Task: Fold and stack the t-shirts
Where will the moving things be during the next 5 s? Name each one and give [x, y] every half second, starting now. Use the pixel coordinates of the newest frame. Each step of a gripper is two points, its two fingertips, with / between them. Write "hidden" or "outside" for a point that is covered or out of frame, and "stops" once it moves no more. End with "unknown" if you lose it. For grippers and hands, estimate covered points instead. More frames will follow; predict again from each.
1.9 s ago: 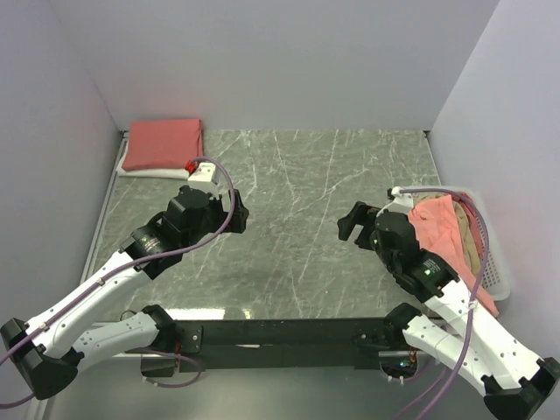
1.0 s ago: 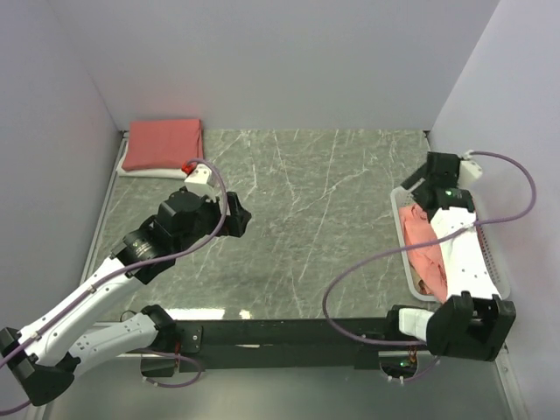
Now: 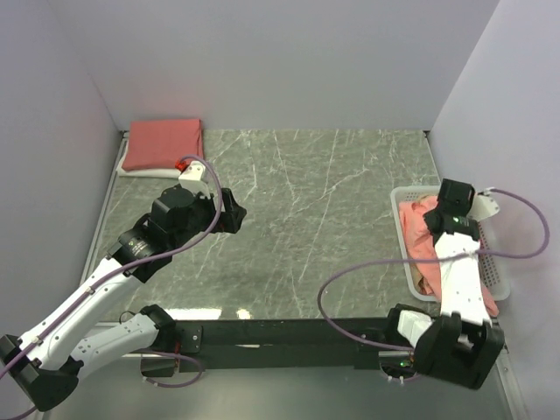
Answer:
salmon pink t-shirt: [441, 247] [399, 149] [351, 172] [302, 206] [282, 220] [282, 206] [282, 180] [275, 161] [268, 162] [289, 210] [289, 210]
robot's left gripper: [215, 207]/[245, 210] [213, 206]/[243, 208] [200, 203]/[231, 201] [220, 238]/[245, 230] [246, 247]/[264, 239] [244, 204]/[244, 204] [200, 136]/[200, 136] [163, 103]/[163, 103] [170, 39]/[170, 39] [222, 139]/[235, 129] [189, 215]/[199, 202]
robot's right gripper: [436, 224]/[436, 224] [426, 147]/[426, 147] [308, 150]/[326, 156] [305, 247]/[321, 252] [304, 250]/[310, 252] [329, 224]/[329, 224] [357, 145]/[357, 145] [356, 133]/[356, 133] [345, 93]/[345, 93] [350, 151]/[361, 157] [349, 192]/[363, 200]

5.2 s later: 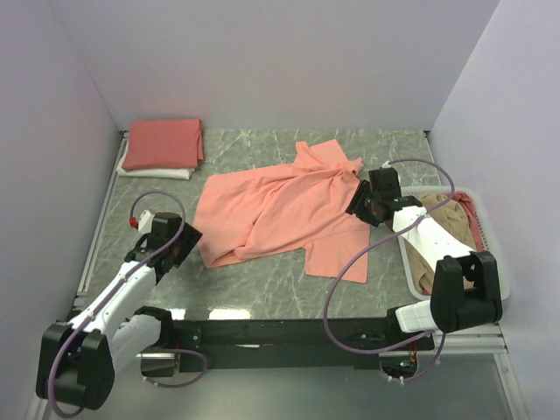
salmon pink t-shirt: [289, 210] [289, 210] [289, 210] [289, 210] [290, 210] [288, 209] [282, 209] [277, 208] [278, 205] [283, 201] [284, 199]
robot's left gripper: [186, 251]/[199, 233] [198, 242]/[201, 237] [179, 196]/[179, 196] [175, 213]/[184, 199] [198, 239]/[209, 226] [203, 221]/[203, 221] [175, 188]/[175, 188] [182, 177]/[182, 177] [189, 181]/[189, 181] [179, 190]/[191, 177] [169, 235]/[178, 222]
robot's right gripper: [348, 210]/[361, 217] [351, 212]/[365, 219] [350, 216]/[364, 223] [347, 221]/[361, 227] [347, 221]/[361, 228] [347, 224]/[361, 230] [347, 224]/[361, 231] [337, 238]/[350, 243] [354, 229]/[354, 229] [361, 212]/[361, 212] [359, 214]/[359, 214]

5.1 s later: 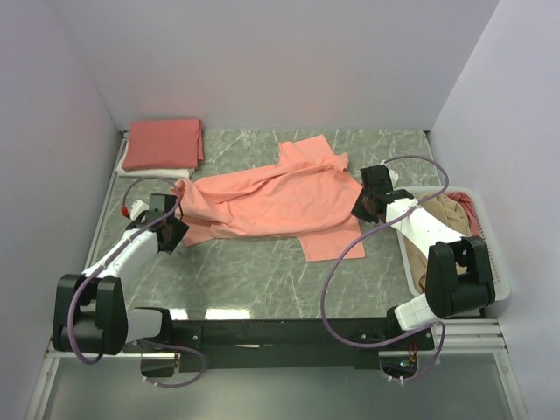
salmon pink t-shirt: [284, 199] [284, 199] [286, 199] [285, 189] [262, 176] [257, 178] [265, 144] [263, 76] [282, 126] [278, 178] [277, 179]
robot's left gripper: [175, 244]/[183, 232] [184, 245]/[192, 234] [189, 234]/[189, 234] [157, 188]/[157, 188] [129, 150]/[129, 150] [97, 107]/[97, 107] [131, 58]/[131, 58] [114, 20]/[114, 20] [154, 144]/[154, 144] [165, 200]/[165, 200] [166, 206]/[166, 206]
robot's right gripper: [358, 215]/[358, 215] [357, 216]/[357, 216] [356, 217]/[356, 217] [356, 206]/[356, 206] [371, 161]/[371, 161] [411, 128]/[411, 128] [396, 79]/[396, 79] [394, 25]/[394, 25] [365, 165]/[365, 165] [355, 214]/[363, 222] [353, 245]/[364, 253]

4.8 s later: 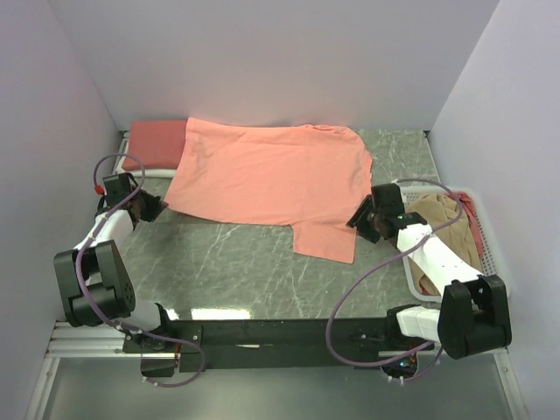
salmon pink t-shirt: [277, 178] [277, 179] [276, 180] [274, 192] [275, 199] [275, 198] [276, 196] [277, 193] stops
robot's left gripper: [165, 204]/[165, 204] [166, 207]/[166, 207] [164, 207]/[164, 207] [156, 218]/[156, 218] [153, 231]/[153, 231] [169, 217]/[169, 217] [176, 210]/[176, 210] [176, 203]/[176, 203] [173, 201]/[173, 201] [170, 197]/[170, 197] [173, 195]/[173, 195]
robot's right gripper: [349, 224]/[360, 232] [348, 255]/[358, 263] [348, 260]/[348, 260] [357, 258]/[357, 258] [367, 273]/[367, 273] [351, 228]/[351, 228] [347, 202]/[347, 202] [352, 193]/[352, 193] [357, 188]/[357, 188] [362, 187]/[362, 187] [364, 186]/[364, 186]

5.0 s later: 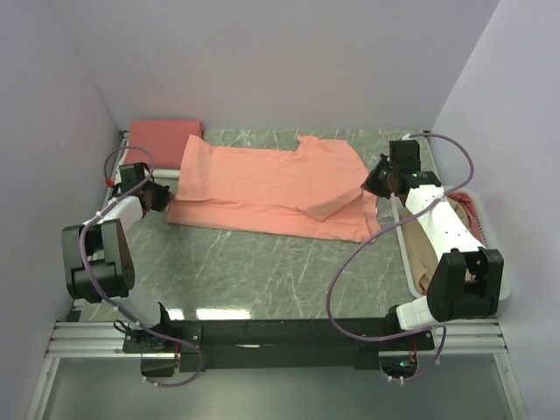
robot's left gripper: [173, 195]/[173, 195] [173, 197]/[174, 195] [163, 196]/[167, 184] [173, 212]/[177, 201] [175, 212]/[178, 202] [175, 211]/[178, 201] [175, 211]/[179, 202] [176, 213]/[180, 203] [177, 215]/[181, 204] [170, 220]/[175, 207] [172, 226]/[177, 215]
robot's right gripper: [363, 186]/[363, 186] [363, 190]/[363, 190] [350, 187]/[360, 194] [320, 213]/[330, 219] [321, 216]/[323, 217] [316, 212]/[320, 214] [318, 214]/[318, 214] [310, 192]/[310, 192] [304, 183]/[306, 184] [317, 183]/[328, 187] [338, 226]/[348, 230]

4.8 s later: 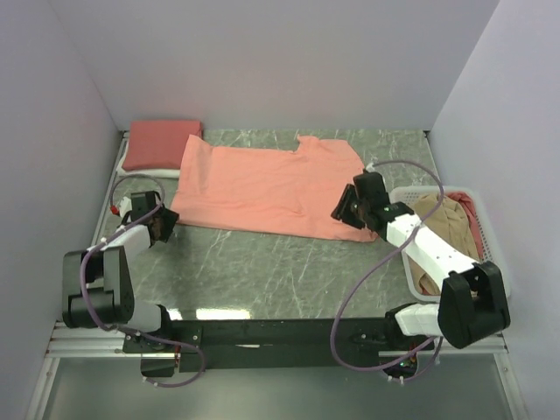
salmon pink t-shirt: [277, 189] [277, 189] [277, 189] [275, 190] [273, 190] [271, 204] [272, 222] [273, 229] stops
robot's left gripper: [171, 229]/[177, 217] [173, 220]/[176, 213] [174, 217]/[174, 217] [174, 219]/[174, 219] [171, 221]/[171, 221] [159, 236]/[159, 236] [156, 251]/[157, 248] [143, 223]/[151, 207] [163, 180]/[169, 173] [172, 183]/[177, 177] [175, 185]/[179, 178]
robot's right gripper: [333, 214]/[342, 218] [355, 227]/[365, 233] [359, 236]/[371, 243] [358, 237]/[370, 244] [365, 239]/[365, 239] [371, 229]/[371, 229] [371, 252]/[371, 252] [362, 226]/[376, 235] [339, 166]/[352, 171] [334, 164]/[346, 169] [333, 165]/[345, 170]

